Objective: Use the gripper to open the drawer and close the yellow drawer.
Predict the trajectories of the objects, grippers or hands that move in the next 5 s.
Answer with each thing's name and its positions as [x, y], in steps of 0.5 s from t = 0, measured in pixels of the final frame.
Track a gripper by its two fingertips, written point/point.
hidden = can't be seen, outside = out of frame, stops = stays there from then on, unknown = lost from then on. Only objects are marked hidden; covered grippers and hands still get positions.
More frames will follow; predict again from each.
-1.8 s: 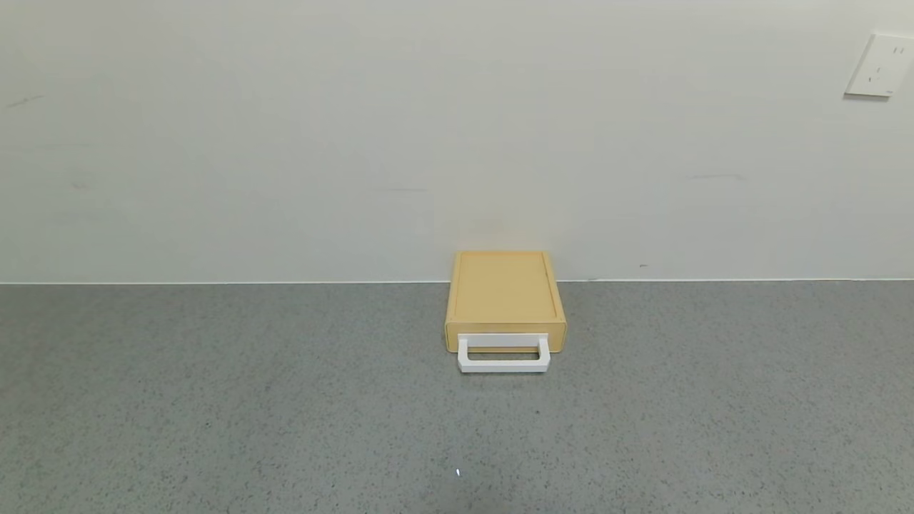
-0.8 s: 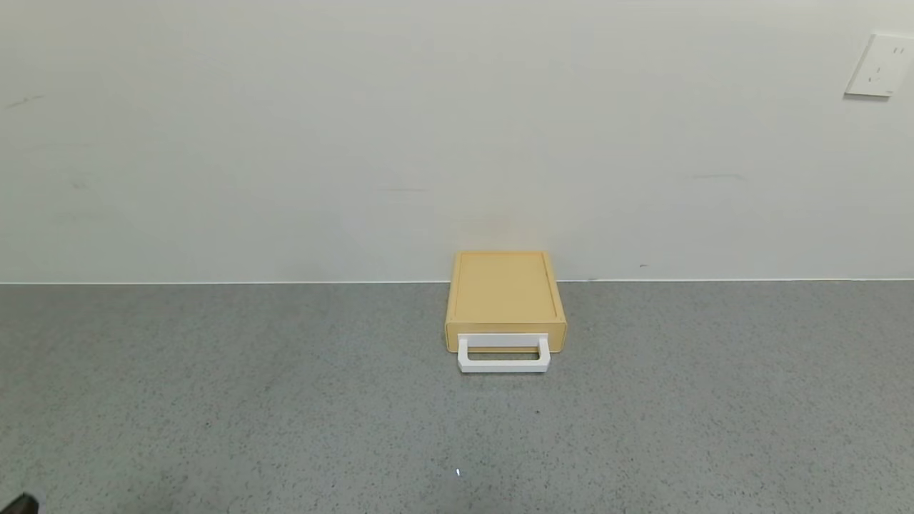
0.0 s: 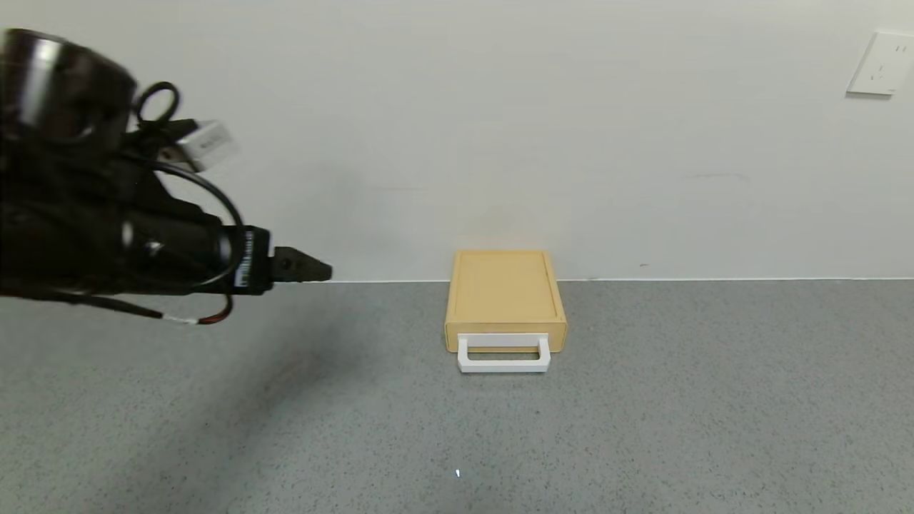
yellow drawer with white handle: [506, 310] [506, 310] [506, 310] [506, 310] [506, 310] [506, 310] [506, 310] [506, 311] [506, 321] [506, 334] [505, 347]
robot's left gripper: [261, 274]/[338, 277] [403, 299]/[471, 305] [466, 329]/[531, 330] [479, 343]/[542, 345] [476, 348]/[537, 347] [476, 349]/[535, 348] [476, 354]/[535, 354] [474, 360]/[533, 362] [473, 374]/[534, 377] [473, 394]/[536, 395] [470, 409]/[535, 408]

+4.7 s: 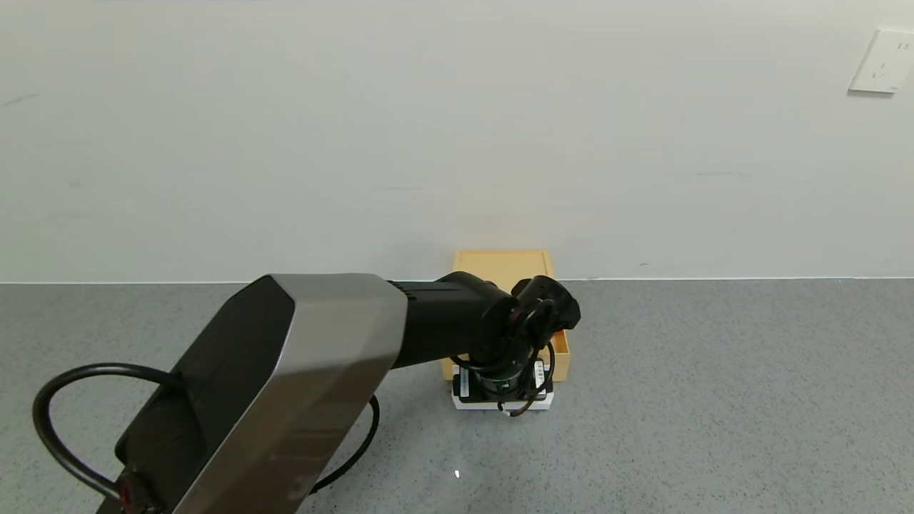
yellow drawer with white handle: [506, 340] [504, 354] [506, 367] [508, 379] [508, 391] [508, 403] stops
robot's left gripper: [471, 401]/[535, 400] [468, 418]/[535, 415] [469, 435]/[539, 433] [474, 454]/[547, 452] [468, 468]/[544, 466] [467, 475]/[545, 474] [464, 439]/[547, 443] [445, 392]/[527, 419] [411, 335]/[470, 362] [382, 332]/[437, 360] [386, 332]/[443, 355]

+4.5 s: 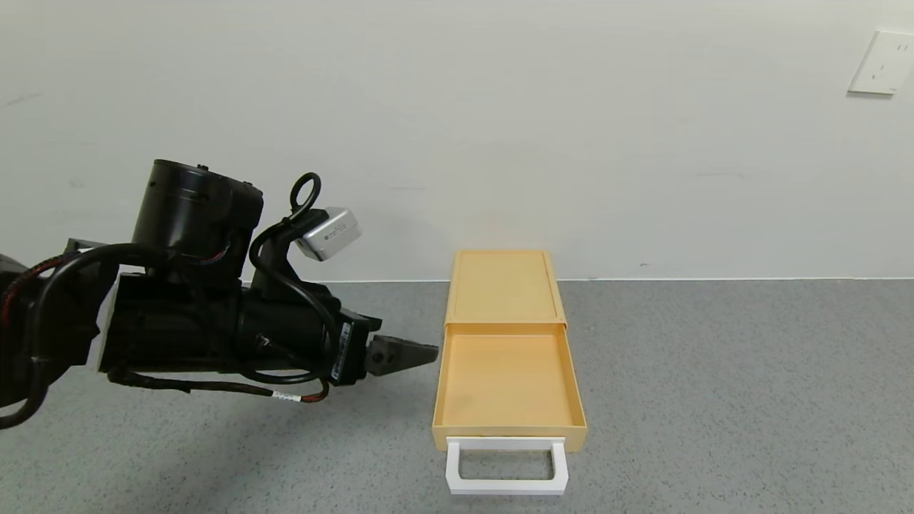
robot's left gripper: [383, 332]/[437, 360] [384, 332]/[441, 356] [401, 353]/[476, 367] [419, 391]/[504, 387] [443, 437]/[530, 434] [448, 479]/[536, 479] [459, 511]/[547, 513] [460, 513]/outside outside [464, 504]/[545, 504] [466, 492]/[544, 492]

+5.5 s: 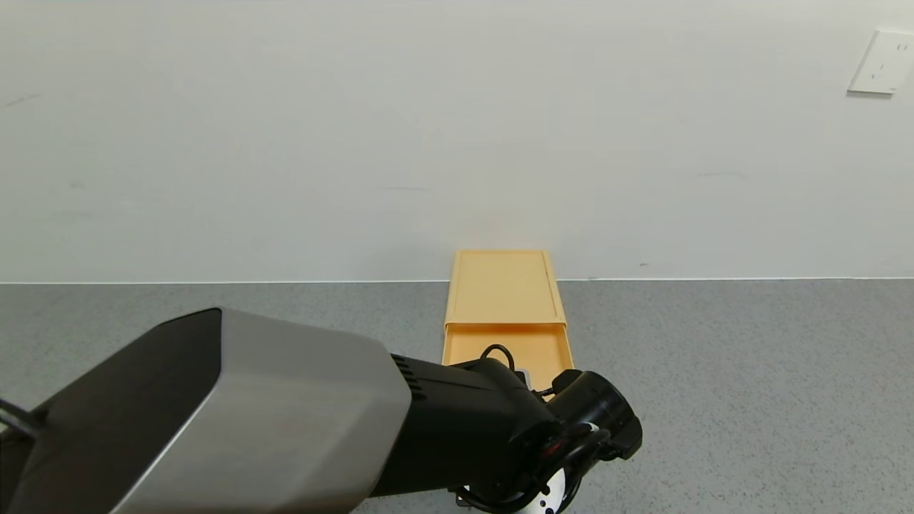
yellow drawer with white handle: [508, 391] [508, 377] [508, 361] [507, 350] [507, 350] [507, 349] [506, 343] [506, 331] [506, 323] [506, 317] [506, 311]
robot's left gripper: [465, 475]/[542, 477] [466, 455]/[541, 458] [468, 430]/[539, 433] [471, 406]/[538, 409] [472, 397]/[539, 401] [470, 387]/[536, 392] [471, 376]/[535, 381] [470, 360]/[532, 365] [469, 349]/[530, 356] [470, 335]/[528, 342] [467, 335]/[525, 343]

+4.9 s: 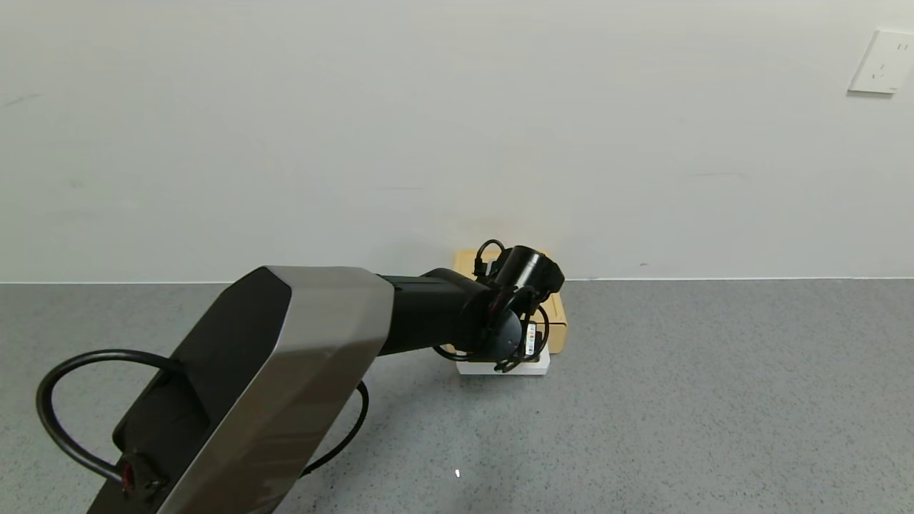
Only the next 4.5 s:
robot's left gripper: [468, 335]/[526, 343] [449, 322]/[511, 333] [412, 275]/[482, 284] [353, 239]/[418, 242] [255, 269]/[324, 295] [50, 360]/[139, 415] outside outside outside outside

